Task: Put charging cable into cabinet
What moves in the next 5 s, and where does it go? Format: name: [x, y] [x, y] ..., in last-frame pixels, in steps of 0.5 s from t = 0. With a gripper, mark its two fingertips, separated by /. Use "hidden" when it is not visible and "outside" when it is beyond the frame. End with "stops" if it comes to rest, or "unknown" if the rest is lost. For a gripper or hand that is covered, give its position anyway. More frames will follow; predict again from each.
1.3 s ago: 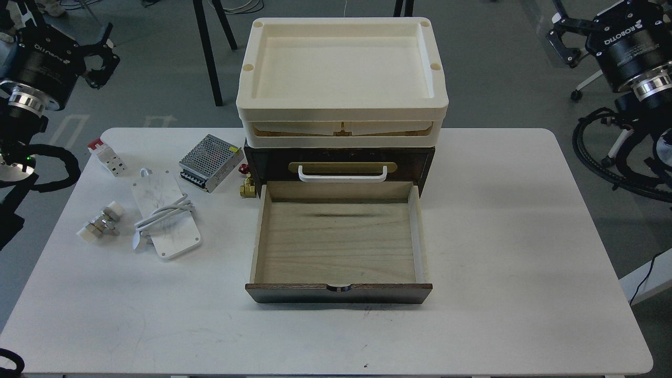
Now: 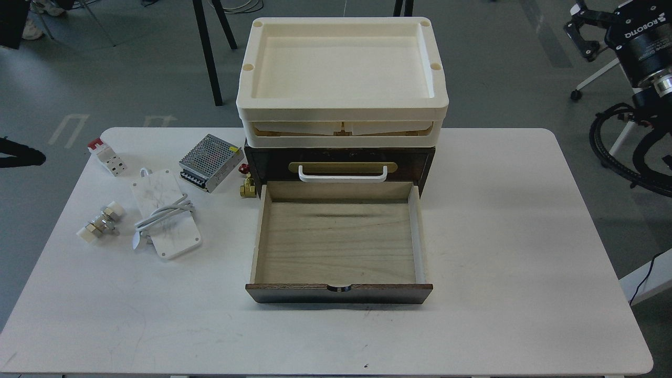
white power strip with coiled cable: [166, 215] [166, 215] [166, 215] [166, 215] [168, 215] [152, 205] [215, 208] [306, 222] [324, 229] [315, 226] [313, 214]
robot's left gripper: outside [177, 178]/[146, 165] [169, 231]/[140, 206] [175, 226]/[154, 208] [172, 210]/[171, 209] [143, 197]/[143, 197] [212, 185]/[212, 185] [307, 197]/[307, 197] [310, 218]/[310, 218] [299, 207]/[299, 207] [304, 198]/[296, 203]
robot's right gripper: outside outside outside/[642, 10] outside/[638, 22] outside/[635, 34] outside/[636, 40] outside/[646, 38] outside/[649, 38] outside/[649, 46] outside/[647, 48] outside/[648, 55]

